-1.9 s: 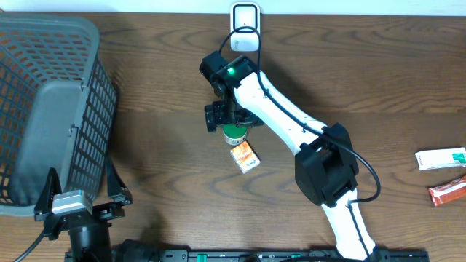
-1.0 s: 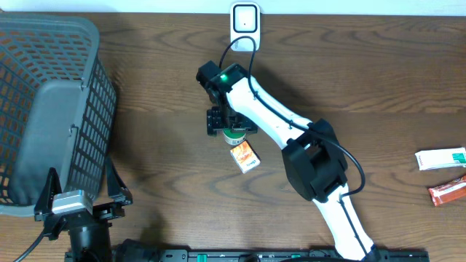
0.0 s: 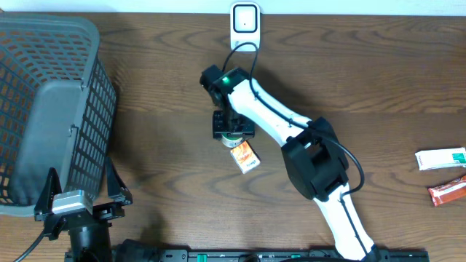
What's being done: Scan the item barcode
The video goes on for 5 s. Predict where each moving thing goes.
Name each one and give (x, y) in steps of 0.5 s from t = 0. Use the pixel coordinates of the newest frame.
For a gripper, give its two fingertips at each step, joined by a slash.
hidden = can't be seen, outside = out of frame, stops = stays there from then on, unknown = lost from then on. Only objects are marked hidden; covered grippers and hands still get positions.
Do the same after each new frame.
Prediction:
white jar with green lid: (233, 135) (248, 119) (281, 100) (279, 97) (270, 76) (258, 47) hidden hidden hidden hidden hidden
robot's right gripper: (223, 139)/(243, 139) (235, 120)/(254, 129) (266, 96)/(280, 112) (266, 93)/(279, 109) (252, 77)/(265, 88) (248, 20)/(265, 26) outside (247, 9)/(267, 9) (283, 25)/(306, 25) (405, 48)/(428, 60) (434, 100)/(450, 117)

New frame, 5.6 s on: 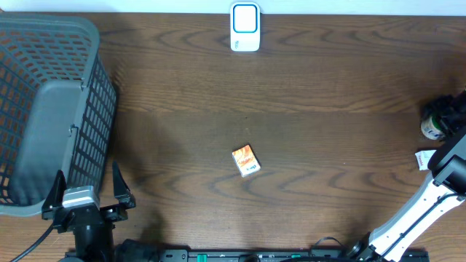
small orange and white packet: (246, 160) (246, 160) (246, 160) (246, 160) (245, 160) (246, 160) (259, 160) (262, 159) (263, 159) (266, 162) (273, 170)
robot's right gripper: (426, 116)/(444, 140) outside (306, 75)/(339, 97) (243, 131)/(263, 159) (241, 147)/(258, 175) (238, 149)/(253, 166) (255, 143)/(286, 131) (259, 116)/(259, 116) (262, 133)/(262, 133) (253, 154)/(253, 154) (278, 174)/(278, 174)

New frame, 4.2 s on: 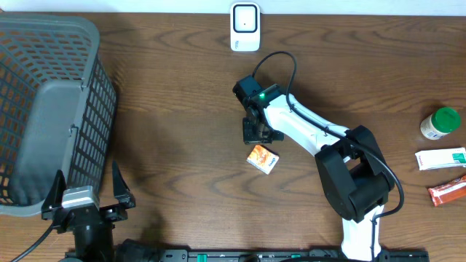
small orange and white packet: (263, 159) (269, 166) (276, 173) (277, 174) (277, 173) (277, 172) hidden hidden (294, 150) stops
robot's right gripper: (260, 140)/(260, 140) (259, 175)/(259, 175) (278, 173)/(278, 173) (253, 178)/(253, 178) (270, 195)/(270, 195) (278, 171)/(278, 171) (292, 171)/(292, 171) (292, 175)/(297, 173) (266, 149)/(302, 144) (275, 142)/(308, 136) (275, 155)/(307, 149)

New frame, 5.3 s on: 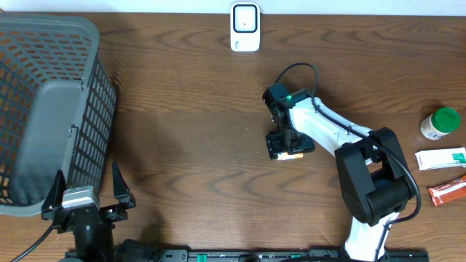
small orange and white packet: (290, 151) (288, 156) (277, 156) (281, 158) (269, 134) (255, 78) hidden hidden (242, 8) hidden hidden
robot's right gripper: (276, 156)/(300, 152) (276, 162)/(297, 159) (263, 159)/(286, 162) (266, 158)/(288, 165) (254, 132)/(274, 137) (241, 63)/(257, 66) (246, 17)/(261, 17) (233, 14)/(250, 12) (242, 14)/(259, 11) (276, 27)/(295, 23) (427, 62)/(442, 66)

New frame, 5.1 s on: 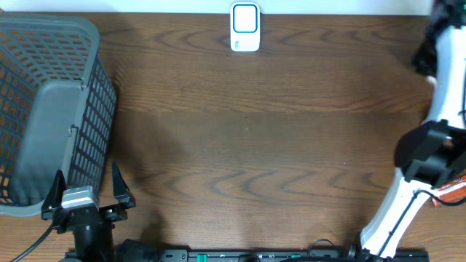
small orange and white packet: hidden (422, 108) (411, 114) stops
robot's left gripper: (62, 170)/(112, 161) (63, 171)/(113, 161) (63, 171)/(113, 161) (59, 169)/(109, 159) (59, 169)/(110, 160) (59, 169)/(110, 160) (60, 169)/(110, 160) (62, 170)/(113, 162) (84, 197)/(127, 197) (85, 212)/(126, 213) (85, 212)/(126, 213)
robot's right gripper: (434, 77)/(447, 82) (414, 101)/(445, 121) outside outside outside (456, 154)/outside outside outside outside outside (453, 208)/outside

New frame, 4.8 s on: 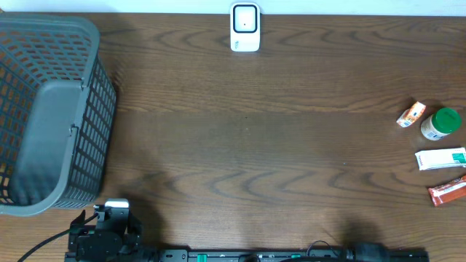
robot's left gripper: (85, 212)/(126, 213) (85, 212)/(126, 213) (85, 212)/(126, 213) (85, 212)/(126, 213) (85, 212)/(126, 213) (85, 212)/(126, 213) (85, 212)/(126, 213) (89, 170)/(135, 170) (123, 148)/(161, 153) (115, 154)/(147, 146) (111, 154)/(144, 145)
robot's right gripper: outside (409, 148)/(454, 148) (376, 135)/(409, 142) (355, 143)/(391, 153) stops

